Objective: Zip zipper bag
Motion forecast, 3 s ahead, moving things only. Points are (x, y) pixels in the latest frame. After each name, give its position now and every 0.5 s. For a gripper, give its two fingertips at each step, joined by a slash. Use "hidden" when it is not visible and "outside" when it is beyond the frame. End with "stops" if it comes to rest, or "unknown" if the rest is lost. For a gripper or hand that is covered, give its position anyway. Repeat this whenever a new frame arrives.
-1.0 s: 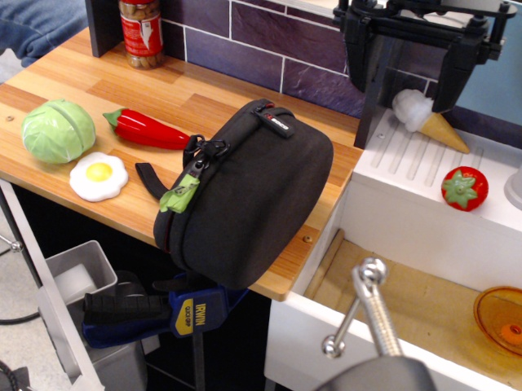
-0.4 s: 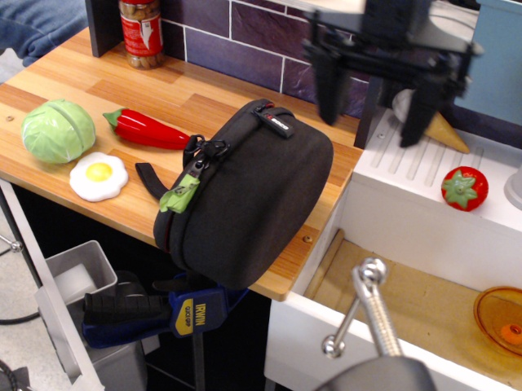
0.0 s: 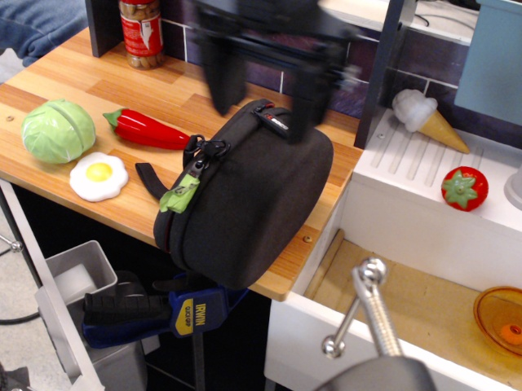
black zippered case: (244, 194) (244, 194) (244, 194) (244, 194) (245, 194) (241, 196) (233, 198)
green-taped zipper pull: (181, 191) (181, 191) (181, 191) (181, 192) (179, 194) hidden (132, 251)
black robot gripper: (223, 112)/(298, 139) (145, 141)/(210, 171) (127, 184)/(188, 218) (141, 197)/(192, 227) (162, 215)/(181, 227) (150, 223)/(168, 234) (100, 281)/(117, 290)

